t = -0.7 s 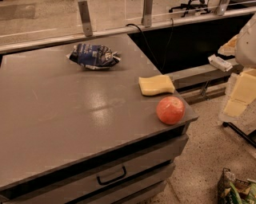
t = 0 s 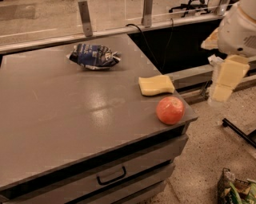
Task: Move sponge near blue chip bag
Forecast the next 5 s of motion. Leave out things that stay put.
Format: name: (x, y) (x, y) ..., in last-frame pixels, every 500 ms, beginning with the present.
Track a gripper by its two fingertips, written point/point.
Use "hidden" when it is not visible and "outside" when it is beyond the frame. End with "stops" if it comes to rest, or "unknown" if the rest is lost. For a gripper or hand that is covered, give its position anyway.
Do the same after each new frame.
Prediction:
yellow sponge: (156, 85) (156, 85) (156, 85) (156, 85) (156, 85) (156, 85) (156, 85) (157, 85) (158, 85) (159, 84) (151, 76)
robot gripper: (216, 104)/(214, 80) (197, 99)/(196, 77) (179, 95)/(177, 74) (164, 93)/(163, 73) (158, 97)/(158, 77) (153, 100)/(154, 79) (150, 100)/(152, 80) (149, 99)/(152, 81) (151, 96)/(152, 83) (152, 94)/(153, 84) (144, 86)/(146, 76)

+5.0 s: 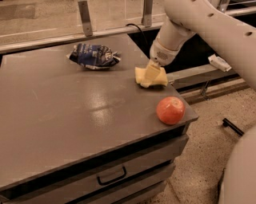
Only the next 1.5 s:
yellow sponge: (151, 76) (139, 67) (135, 64) (135, 68)
robot gripper: (144, 86)/(146, 76) (132, 76)/(135, 67) (128, 73)/(131, 63) (128, 78)/(130, 62)

